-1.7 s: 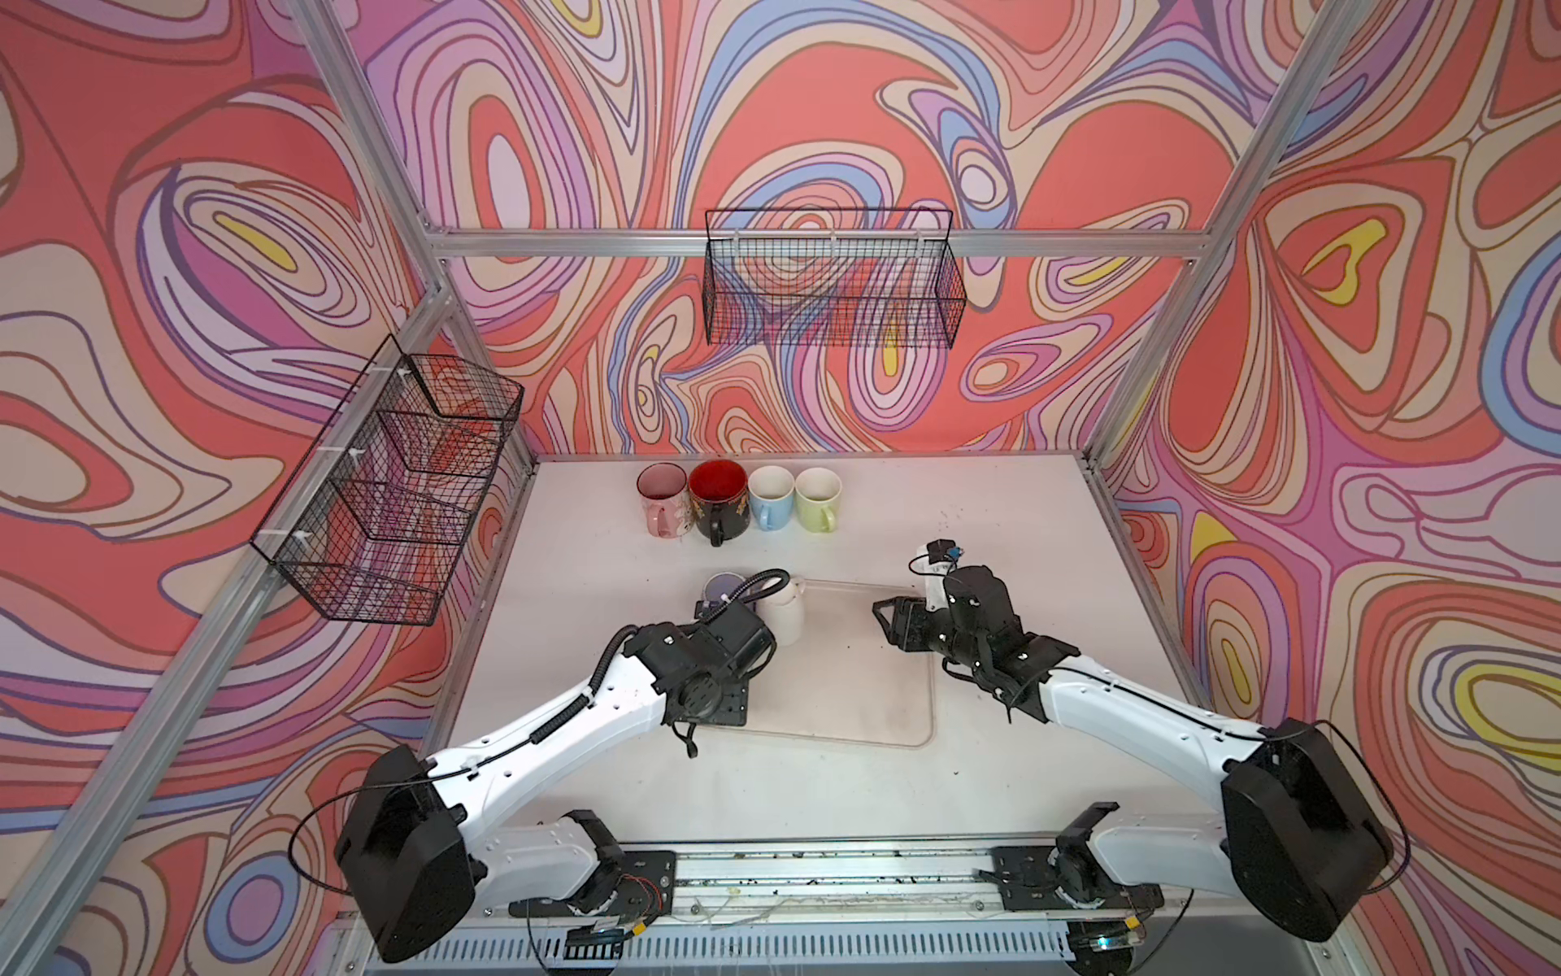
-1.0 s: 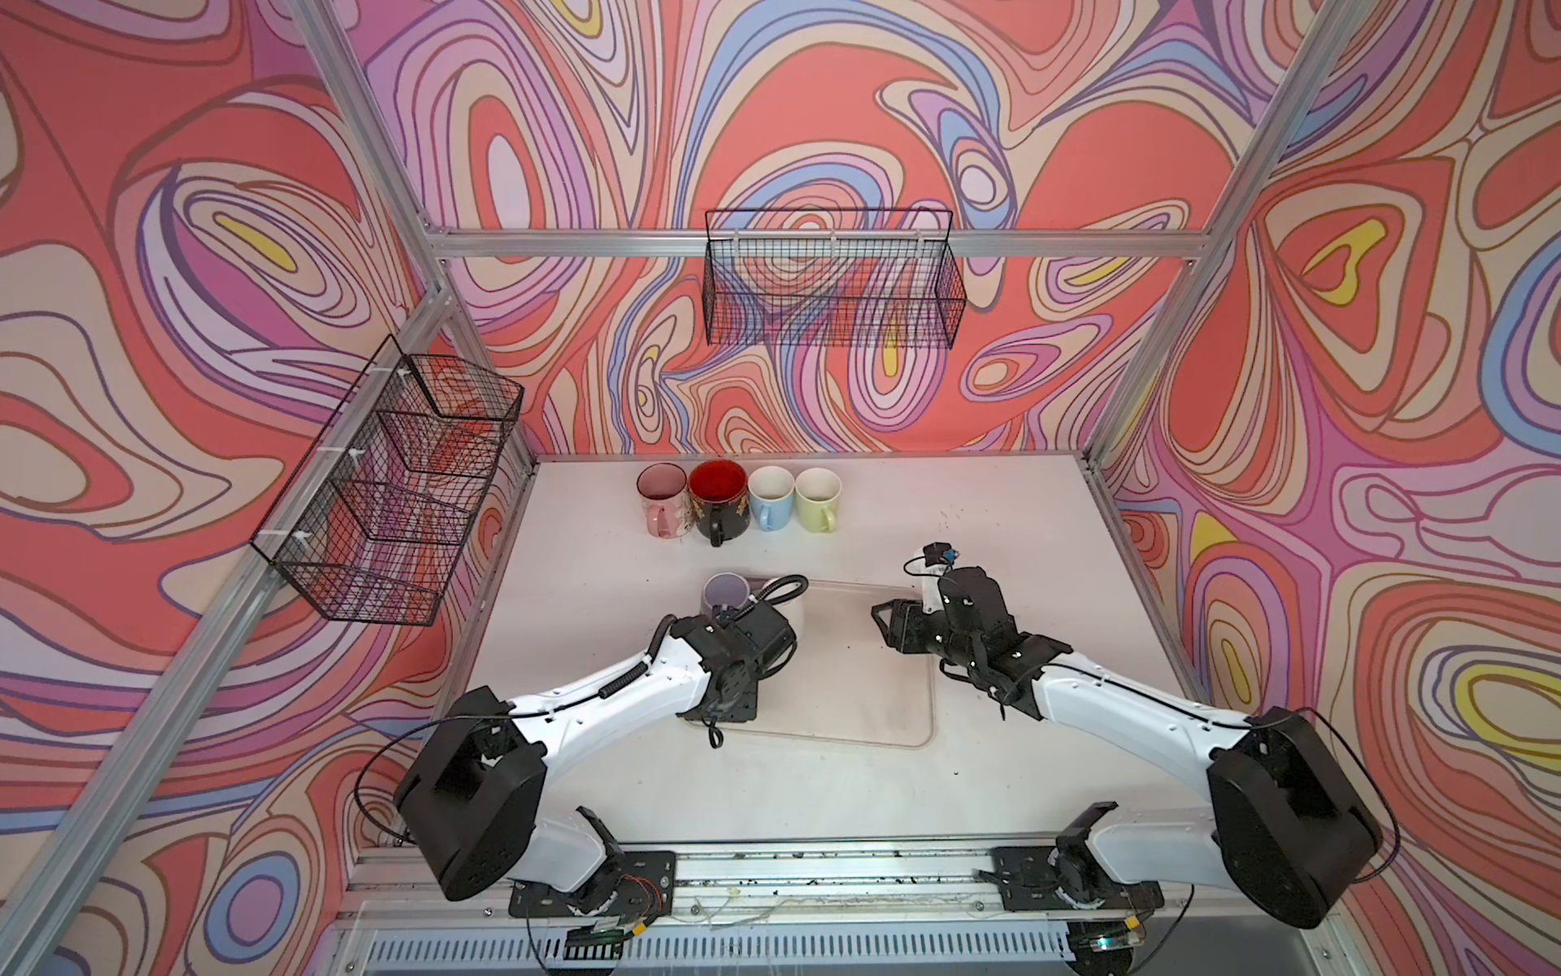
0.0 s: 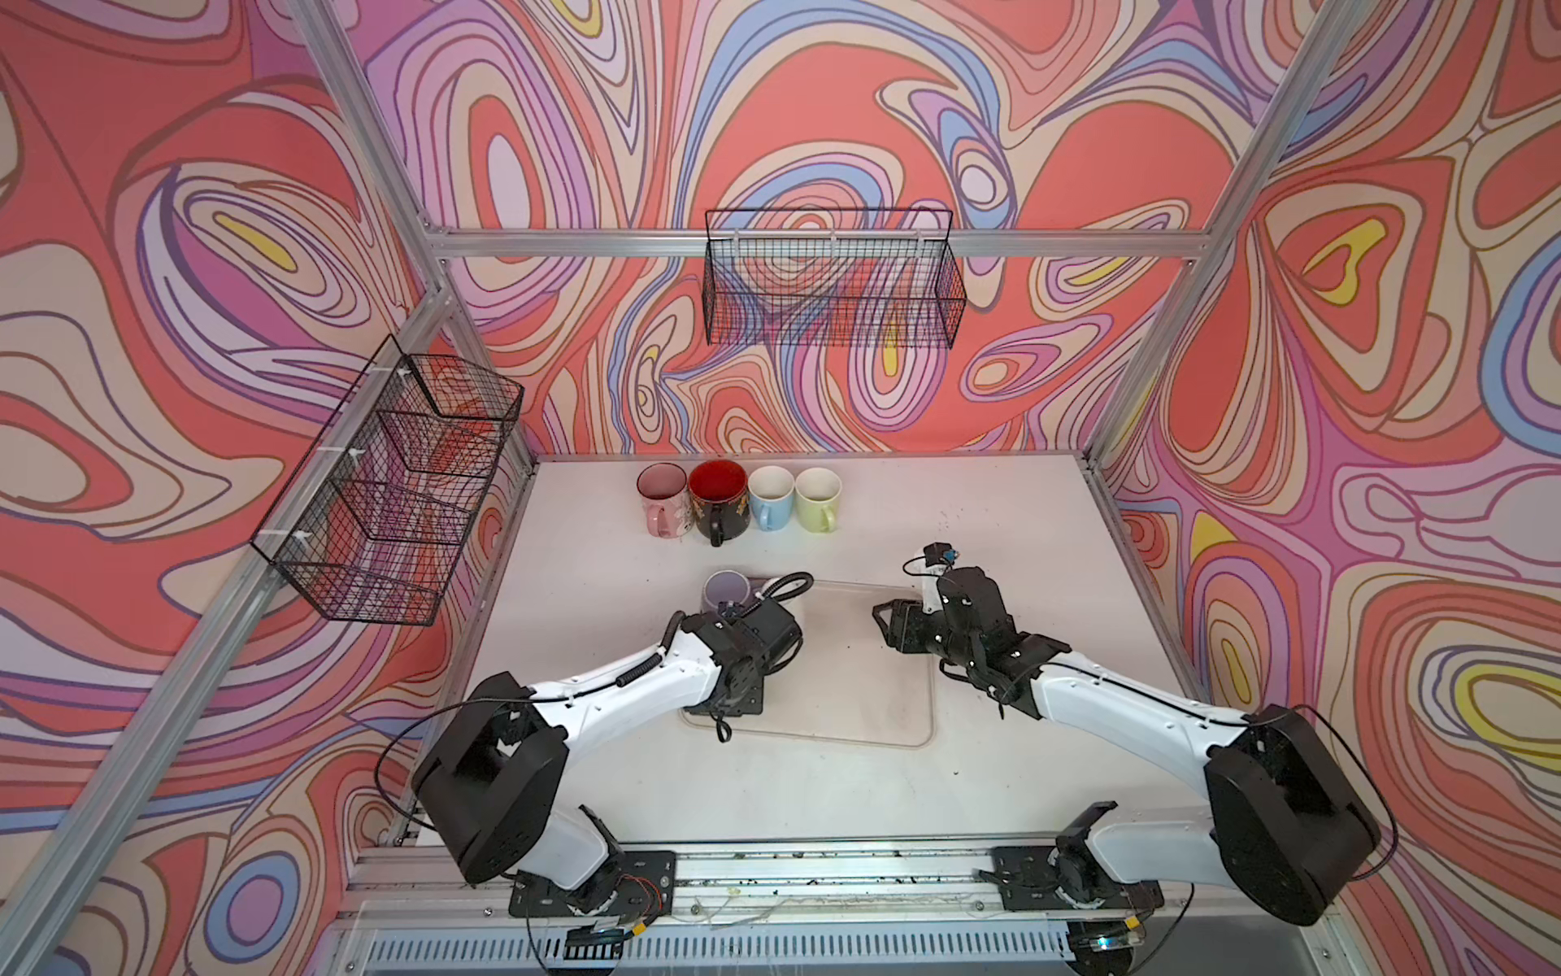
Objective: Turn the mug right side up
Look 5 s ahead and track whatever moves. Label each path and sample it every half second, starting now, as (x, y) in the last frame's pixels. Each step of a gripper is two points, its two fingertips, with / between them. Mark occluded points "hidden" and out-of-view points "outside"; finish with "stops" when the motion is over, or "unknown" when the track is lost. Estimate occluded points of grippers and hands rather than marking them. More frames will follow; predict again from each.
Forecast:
cream mug with green glaze: hidden hidden (744, 649) (748, 634) (762, 614) (784, 582) (806, 560) stops
robot's left gripper: (718, 697)/(725, 698) (715, 701)/(726, 702) (720, 696)/(730, 695) (726, 682)/(736, 682) (747, 661)/(757, 660) (776, 623)/(784, 621) (799, 600)/(806, 598) stops
robot's right gripper: (874, 611)/(901, 612) (872, 610)/(900, 611) (874, 603)/(901, 604) (864, 619)/(889, 620) (852, 641)/(867, 640) (843, 633)/(849, 630) (835, 615)/(835, 613) (829, 602)/(829, 602) (820, 594)/(819, 594) stops

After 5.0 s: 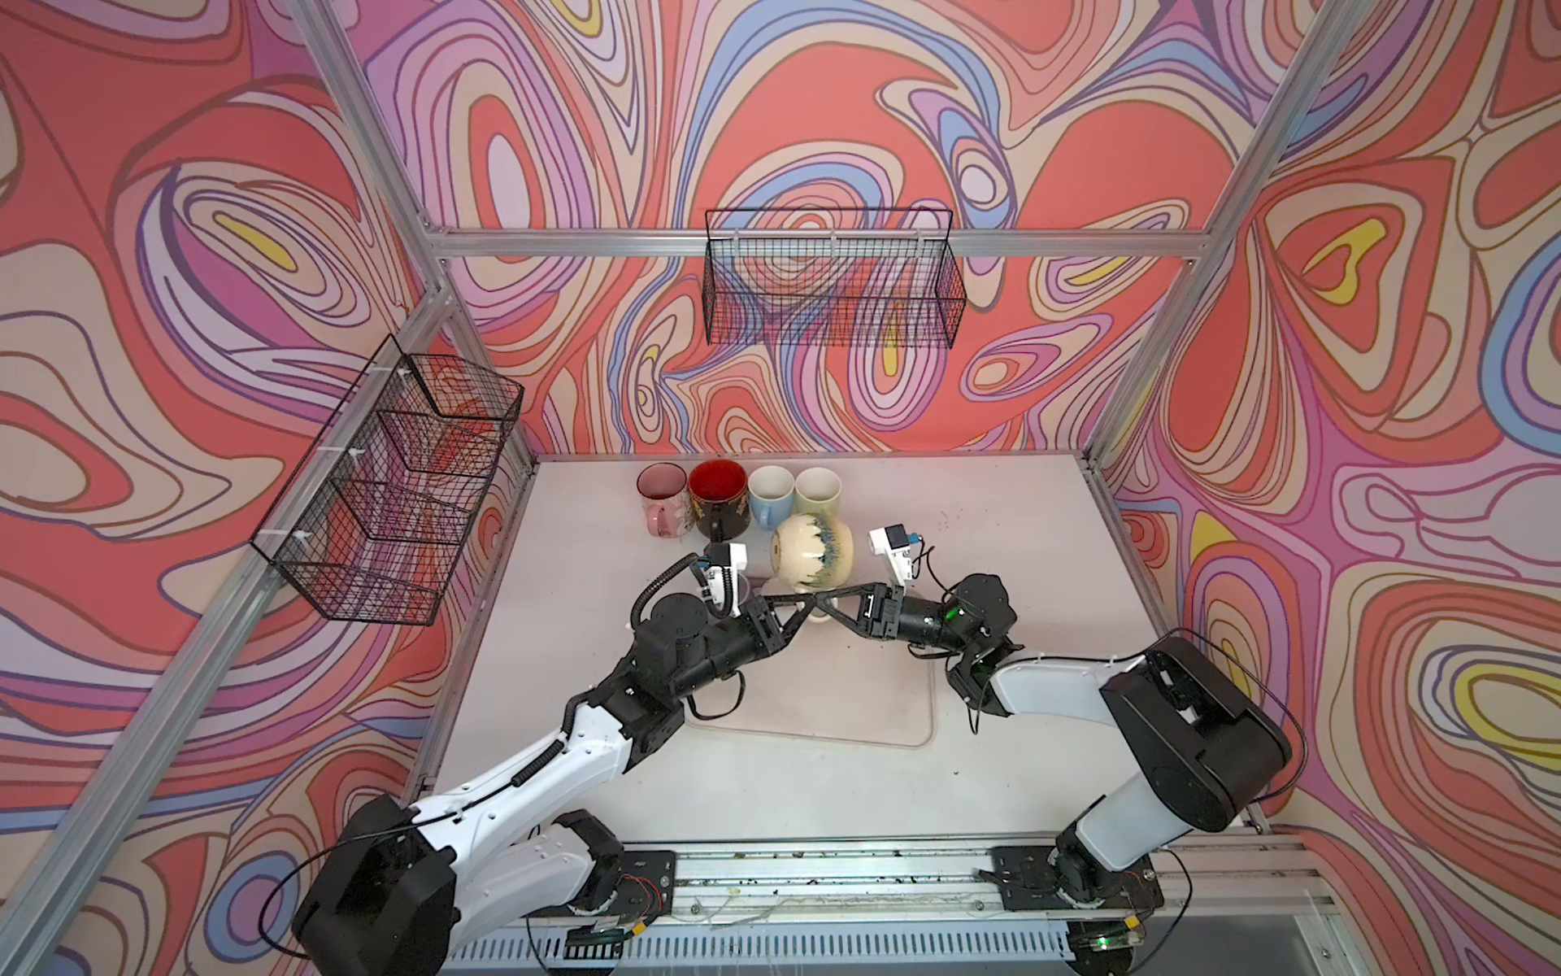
cream mug with green glaze: (812, 554) (817, 565) (821, 572) (829, 573) (849, 565) (892, 553) (898, 529) (891, 516) (892, 509) (879, 505) (870, 503)
robot's left gripper: (809, 603)/(814, 601) (807, 622)/(814, 620) (795, 626)/(813, 622) (786, 630)/(810, 625) (760, 624)/(794, 622) (742, 639)/(780, 639) (721, 651)/(766, 649) (693, 636)/(745, 643) (668, 639)/(728, 652) stops
robot's right gripper: (816, 598)/(815, 599) (819, 617)/(819, 618) (826, 614)/(826, 615) (831, 613)/(831, 615) (855, 608)/(857, 609) (893, 593)/(898, 596) (895, 554)/(900, 557) (889, 545)/(894, 548) (891, 536)/(897, 538) (876, 535)/(882, 535) (871, 529)/(878, 529)

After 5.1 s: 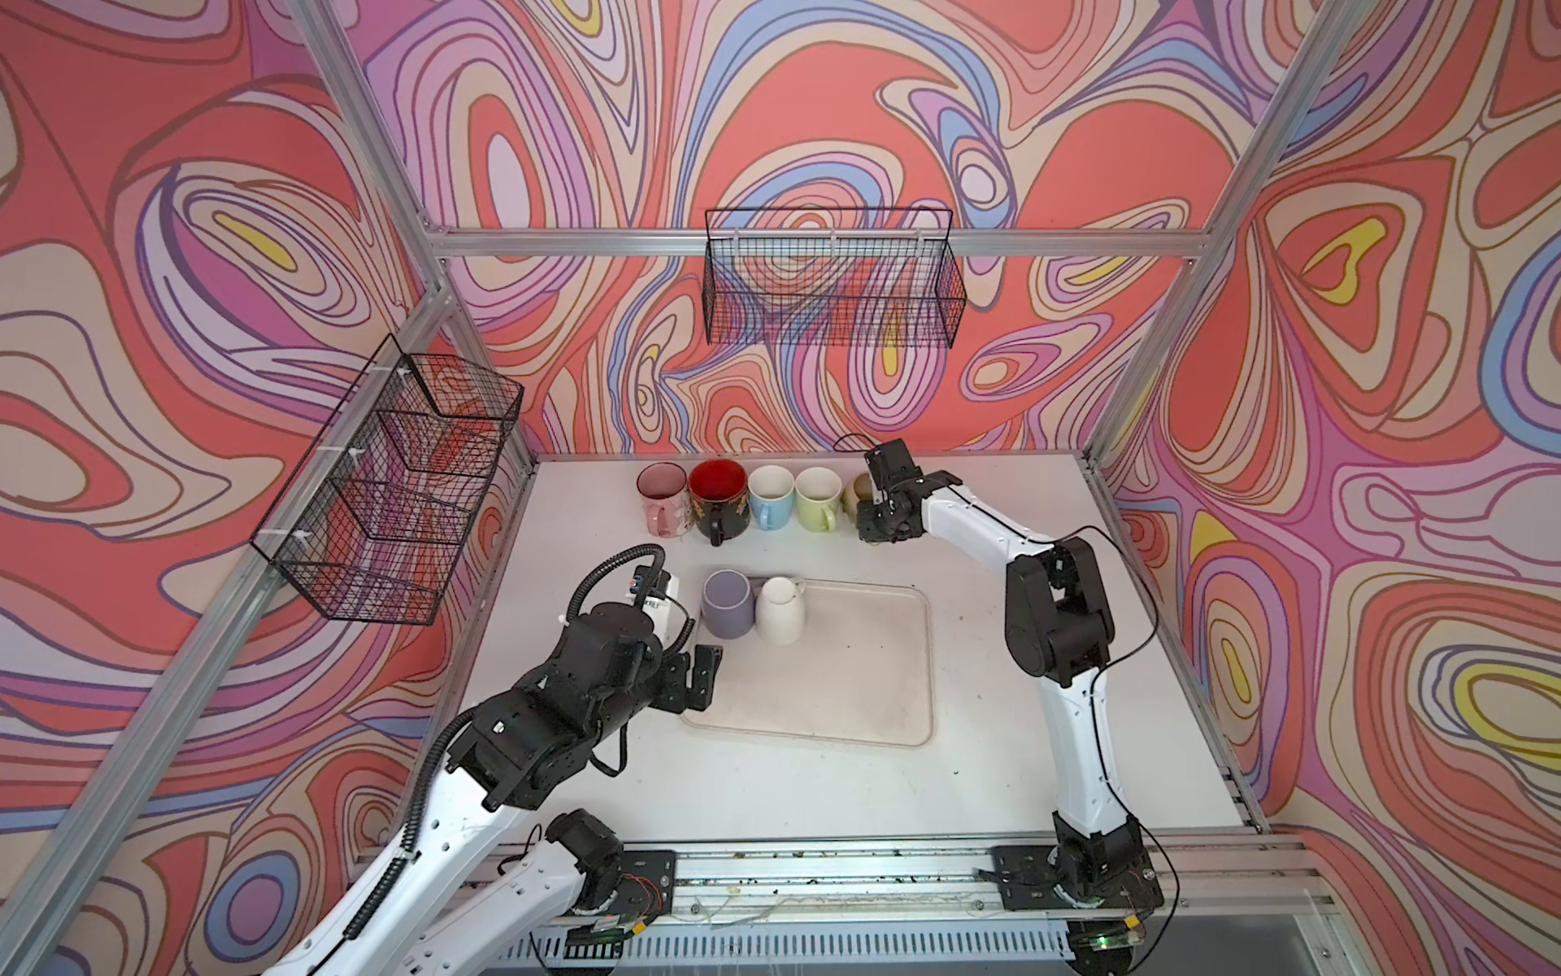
robot's left gripper: (656, 638)/(720, 652) (654, 638)/(718, 650) (654, 639)/(719, 652) (658, 640)/(720, 652) (668, 632)/(727, 641) (695, 590)/(749, 598) (743, 574)/(762, 578) (773, 565)/(777, 565) (789, 568)/(791, 568) (797, 575)/(798, 575) (806, 609)/(807, 609)
robot's right gripper: (871, 529)/(878, 529) (872, 531)/(879, 530) (868, 530)/(882, 529) (870, 523)/(888, 522) (895, 529)/(915, 528) (908, 605)/(925, 606) (903, 615)/(918, 618) stops

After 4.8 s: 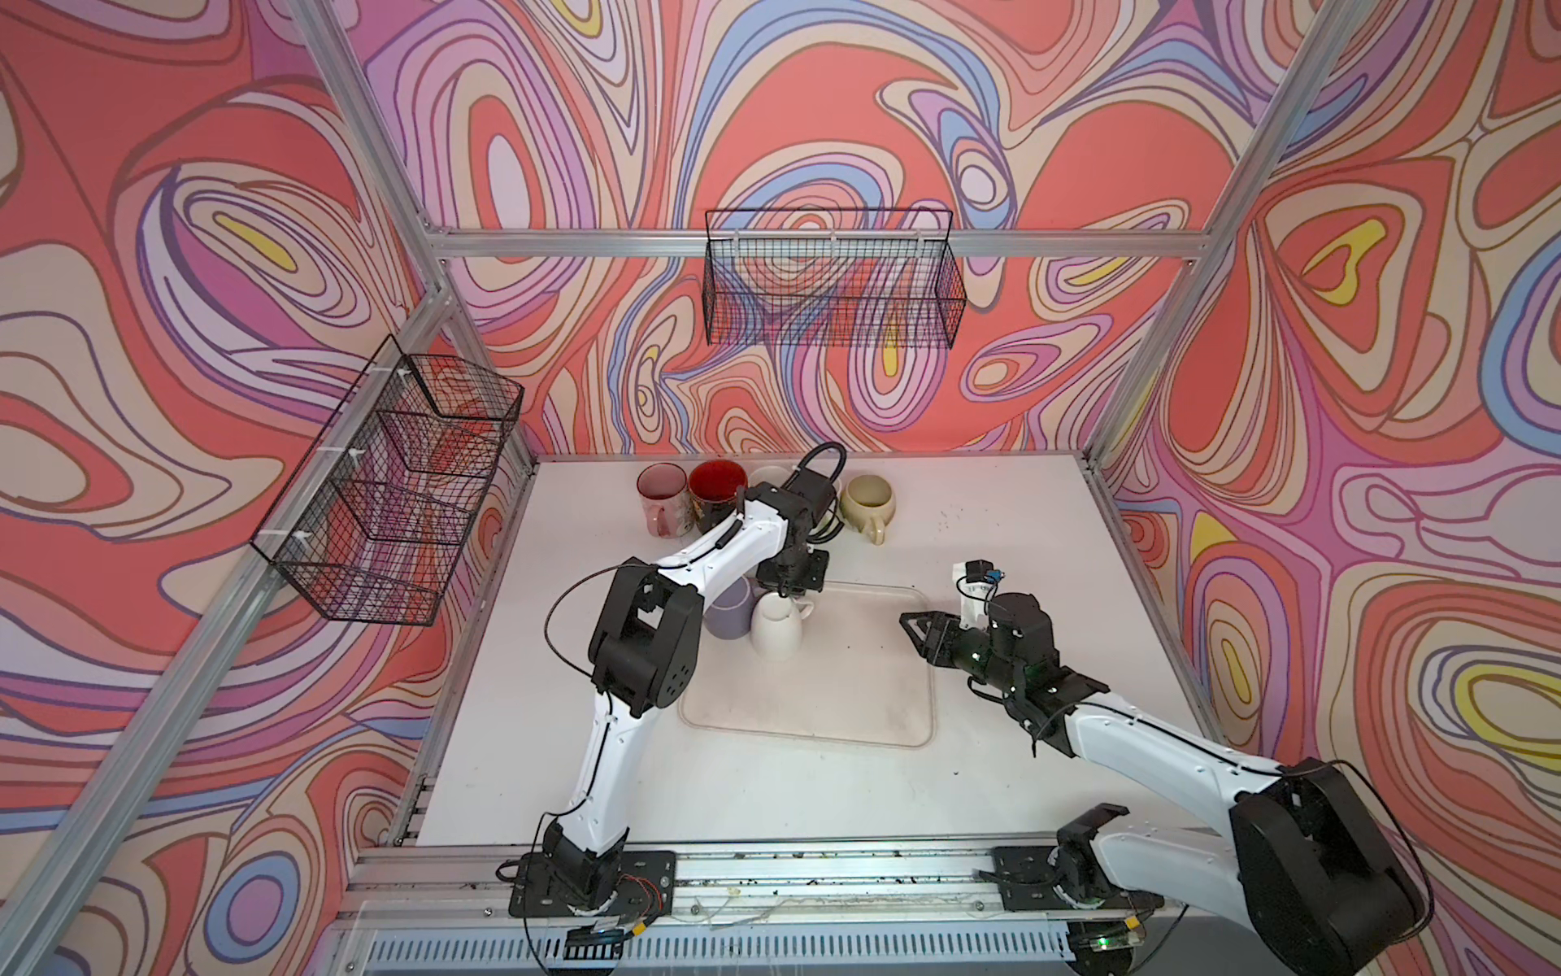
white mug: (778, 625) (775, 641) (773, 655) (773, 656) (773, 656) (773, 656) (773, 656) (763, 666) stops
robot's left gripper: (803, 592)/(804, 593) (811, 628)/(813, 629) (825, 636)/(827, 636) (759, 618)/(763, 619) (684, 650)/(705, 655) (670, 655)/(705, 663) (666, 652)/(702, 660) (665, 652)/(703, 660) (664, 652)/(702, 659) (632, 645)/(687, 652) (631, 645)/(688, 652)
robot's right gripper: (901, 618)/(915, 620) (903, 617)/(917, 619) (908, 616)/(924, 618) (887, 590)/(903, 591) (834, 589)/(845, 588) (821, 598)/(830, 597) (812, 616)/(820, 614) (796, 658)/(803, 655) (796, 668)/(810, 661) (776, 677)/(795, 662) (772, 690)/(787, 677)

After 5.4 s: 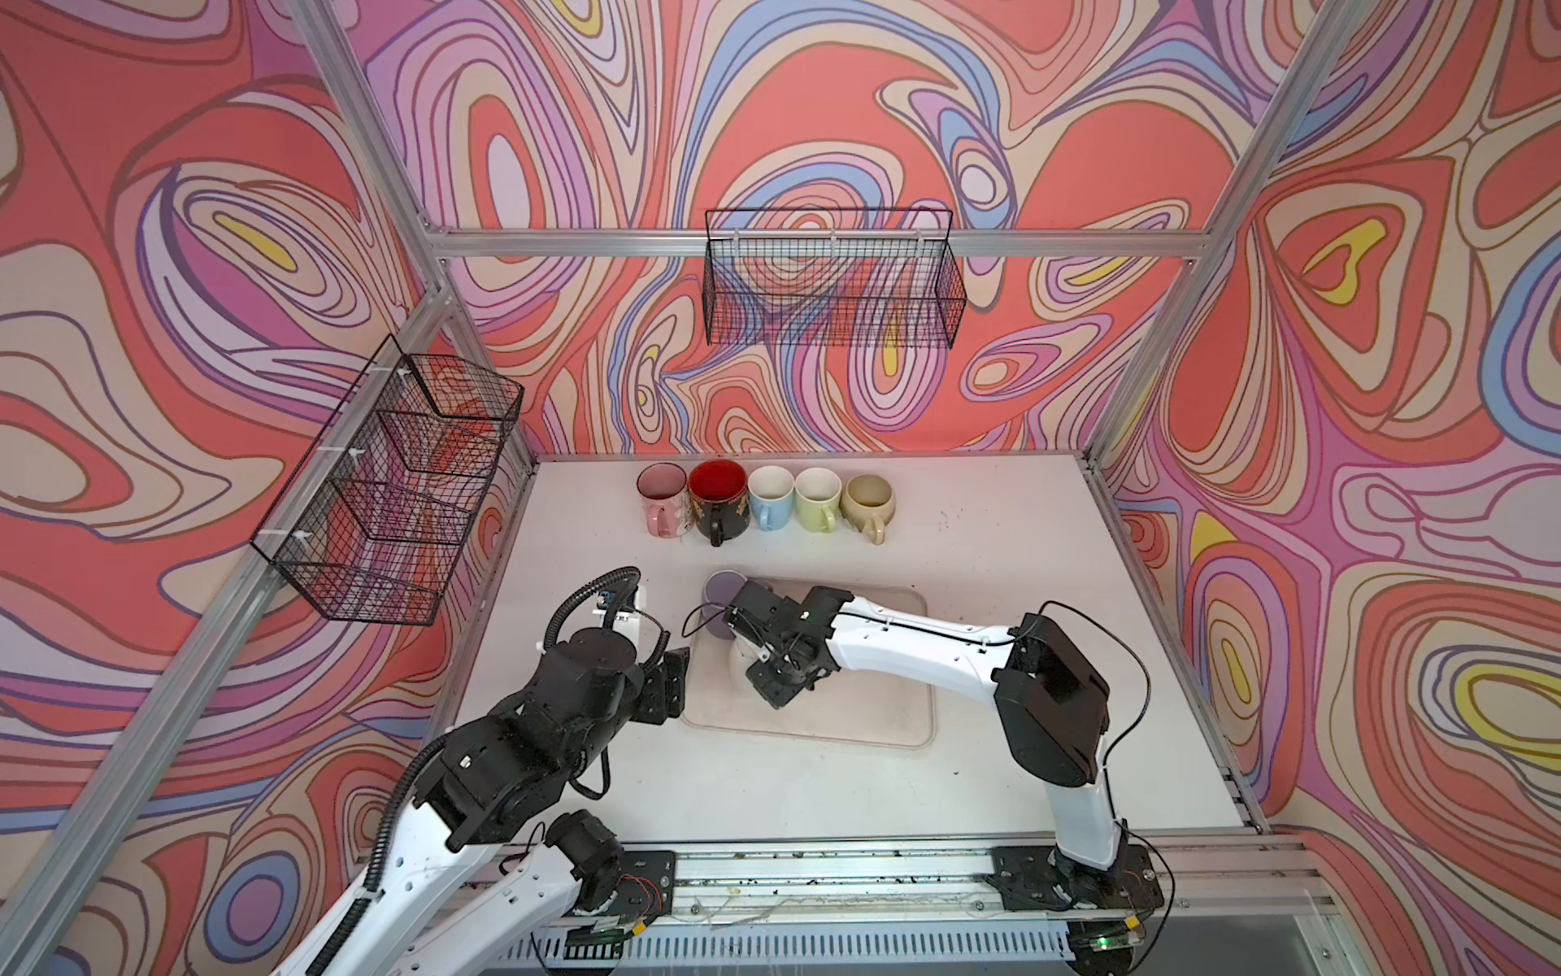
white mug: (758, 666) (762, 661) (790, 632) (837, 592) (841, 573) (844, 554) (844, 549) (844, 546) (843, 548) (842, 550) (852, 539)
robot's left gripper: (631, 645)/(688, 651) (632, 645)/(690, 651) (641, 644)/(705, 649) (704, 659)/(754, 659) (770, 634)/(802, 640) (809, 607)/(829, 615) (827, 591)/(838, 599) (832, 592)/(835, 594) (835, 589)/(837, 591) (824, 597)/(829, 597) (836, 566)/(843, 566)
robot's right gripper: (775, 684)/(779, 680) (778, 684)/(781, 680) (807, 654)/(811, 651) (859, 618)/(863, 617) (861, 591)/(863, 591) (853, 588)/(854, 588) (849, 586)/(850, 586) (846, 587)/(846, 586) (848, 584)/(848, 584) (861, 603)/(874, 603) (916, 596)/(939, 602)

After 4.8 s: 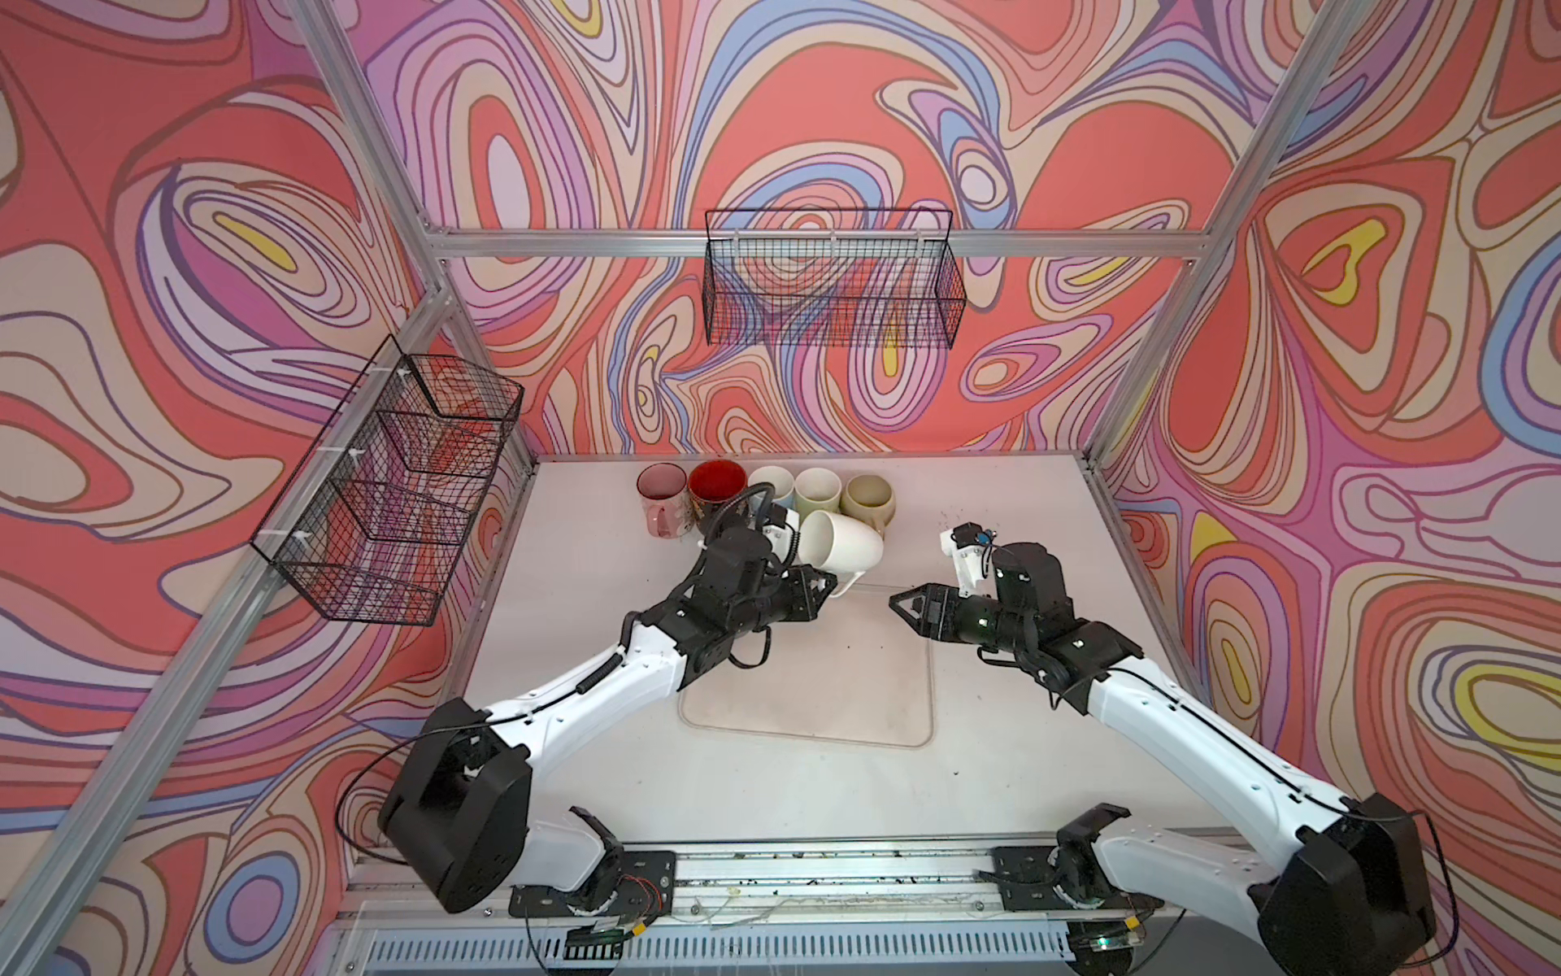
robot's left gripper: (829, 580)/(835, 580) (857, 558)/(864, 559) (889, 538)/(897, 540) (906, 525)/(913, 528) (902, 544)/(909, 547) (903, 547)/(909, 551) (902, 551)/(909, 555) (903, 552)/(909, 555) (903, 552)/(910, 555) (905, 545)/(917, 550) (900, 540)/(925, 551)
robot's right gripper: (892, 601)/(912, 604) (922, 619)/(948, 626) (928, 644)/(956, 652) (933, 654)/(961, 661) stops

